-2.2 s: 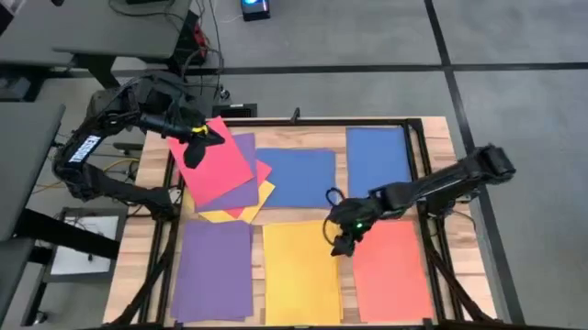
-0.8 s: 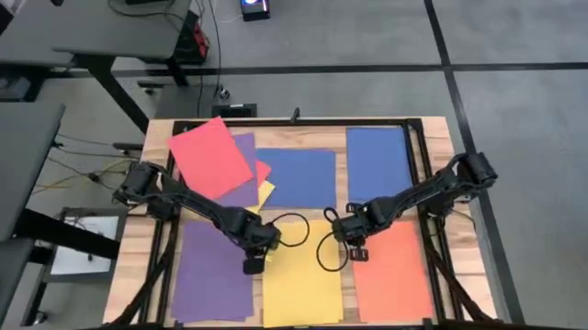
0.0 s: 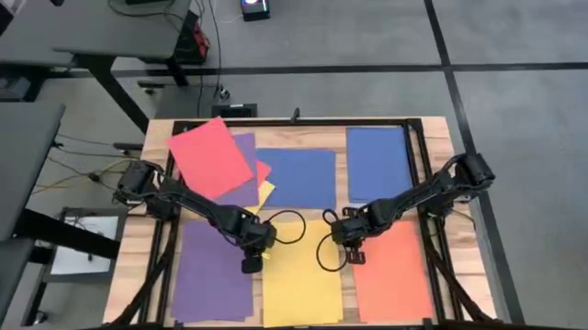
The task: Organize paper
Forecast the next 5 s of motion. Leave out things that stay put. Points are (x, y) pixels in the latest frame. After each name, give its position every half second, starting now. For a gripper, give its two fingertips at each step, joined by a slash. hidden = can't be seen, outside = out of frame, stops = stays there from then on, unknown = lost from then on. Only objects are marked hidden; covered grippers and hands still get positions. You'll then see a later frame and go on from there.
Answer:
left gripper: (268, 258)/(270, 254) (270, 257)/(272, 253) (272, 255)/(274, 252) (272, 262)/(274, 258) (270, 280)/(272, 276) (269, 290)/(271, 286) (271, 288)/(273, 284) (266, 283)/(267, 280) (260, 225)/(262, 220) (270, 166)/(271, 161) (291, 165)/(292, 162)
right gripper: (343, 252)/(341, 247) (340, 252)/(338, 248) (338, 253)/(336, 248) (337, 259)/(335, 254) (339, 274)/(338, 270) (341, 282)/(339, 278) (341, 280)/(339, 276) (346, 278)/(345, 273) (350, 237)/(348, 232) (341, 184)/(339, 179) (333, 195)/(330, 187)

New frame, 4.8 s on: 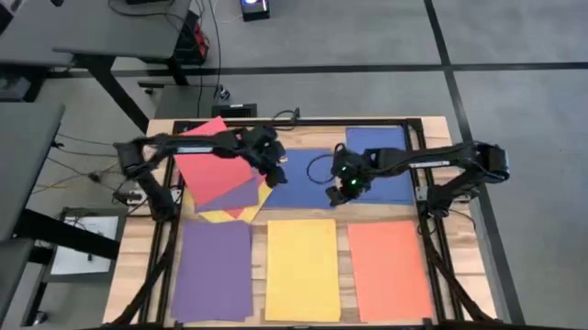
left gripper: (286, 162)/(287, 159) (300, 170)/(300, 166) (298, 172)/(299, 168) (297, 172)/(298, 169) (296, 178)/(298, 175) (295, 182)/(297, 178) (295, 185)/(297, 181) (293, 187)/(295, 183) (298, 188)/(300, 185) stops
right gripper: (334, 190)/(332, 183) (332, 203)/(328, 193) (332, 203)/(327, 193) (329, 202)/(324, 192) (327, 200)/(322, 190) (322, 199)/(318, 189) (317, 197)/(313, 187) (313, 196)/(310, 186) stops

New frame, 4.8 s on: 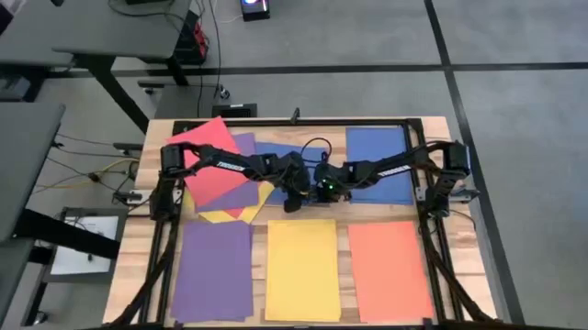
blue paper sheet: (289, 173) (289, 173) (288, 174) (296, 174) (324, 169) (355, 169) (376, 170) (377, 165) stops
left gripper: (301, 190)/(303, 186) (301, 189)/(303, 185) (302, 186)/(304, 183) (298, 167)/(300, 163) (289, 142)/(290, 139) (284, 140)/(284, 138) (284, 140)/(284, 137) (286, 138)/(286, 137) (286, 138)/(286, 137) (286, 138)/(286, 137) (278, 140)/(279, 135)
right gripper: (311, 193)/(310, 187) (311, 192)/(310, 188) (310, 188)/(309, 185) (326, 174)/(325, 171) (358, 150)/(356, 147) (373, 137)/(371, 135) (379, 133)/(377, 132) (380, 129)/(377, 128) (381, 132)/(376, 130) (382, 130)/(373, 127) (362, 127)/(354, 121)

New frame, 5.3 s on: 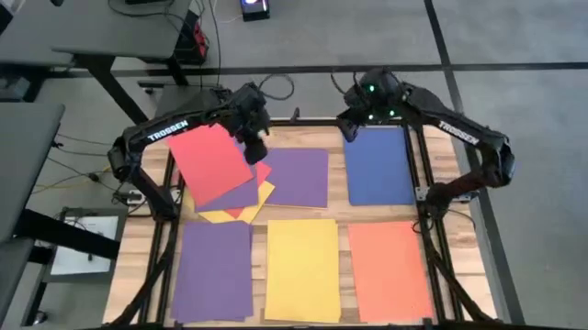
purple paper sheet: (226, 172) (226, 172) (226, 172) (226, 172) (226, 172) (225, 171) (227, 172) (230, 204) (231, 215) stops
red paper sheet: (210, 160) (210, 160) (210, 160) (210, 160) (210, 160) (210, 159) (214, 166) (217, 179) stops
left gripper: (266, 143)/(267, 137) (245, 168)/(252, 157) (263, 191)/(270, 181) (272, 206)/(279, 196) (273, 205)/(277, 200) (272, 202)/(274, 199) (263, 182)/(265, 179) (259, 193)/(261, 190) (259, 196)/(261, 188) (253, 190)/(259, 177) (252, 163)/(256, 152)
right gripper: (344, 130)/(337, 122) (332, 159)/(327, 151) (337, 176)/(332, 167) (340, 182)/(335, 174) (342, 184)/(336, 176) (342, 182)/(336, 174) (341, 160)/(336, 153) (342, 165)/(336, 158) (337, 172)/(331, 164) (316, 186)/(311, 178) (309, 189)/(304, 181)

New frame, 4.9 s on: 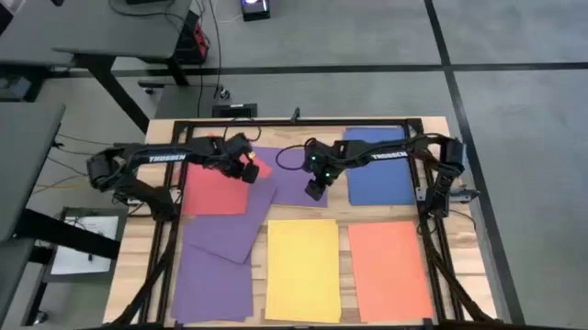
purple paper sheet: (231, 215) (236, 210) (241, 205) (243, 203) (246, 204) (245, 206) (244, 207) (248, 209) (254, 213) (262, 217) (270, 222)
purple paper sheet: (289, 177) (290, 170) (291, 162) (292, 160) stops
red paper sheet: (216, 177) (218, 171) (221, 165) stops
left gripper: (253, 164)/(256, 153) (252, 157)/(255, 147) (250, 150)/(254, 140) (252, 173)/(257, 163) (263, 199)/(268, 190) (269, 201)/(273, 195) (268, 199)/(271, 194) (267, 200)/(270, 194) (251, 198)/(254, 193) (225, 196)/(226, 192) (199, 193)/(198, 190)
right gripper: (311, 190)/(306, 182) (302, 186)/(297, 178) (292, 183)/(288, 175) (281, 191)/(278, 183) (275, 197)/(273, 189) (273, 197)/(271, 190) (272, 197)/(270, 191) (271, 196)/(270, 192) (270, 202)/(269, 198) (269, 211)/(268, 208) (267, 221)/(267, 218)

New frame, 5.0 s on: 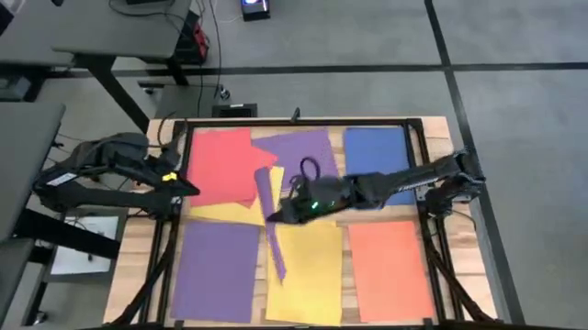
purple paper sheet: (270, 222) (250, 238) (229, 254) (212, 267) stops
left gripper: (199, 193)/(198, 190) (194, 191)/(194, 188) (190, 189)/(189, 186) (186, 188)/(185, 184) (186, 188)/(185, 184) (186, 188)/(185, 184) (202, 186)/(203, 181) (229, 183)/(232, 175) (256, 179)/(262, 170) (255, 176)/(263, 167) (244, 182)/(255, 175)
right gripper: (267, 221)/(267, 218) (259, 234)/(259, 231) (250, 246)/(250, 244) (241, 258)/(241, 255) (237, 261)/(237, 256) (239, 264)/(239, 256) (257, 242)/(256, 233) (284, 201)/(282, 192) (312, 161)/(308, 152) (301, 174)/(297, 165) (282, 197)/(279, 187)

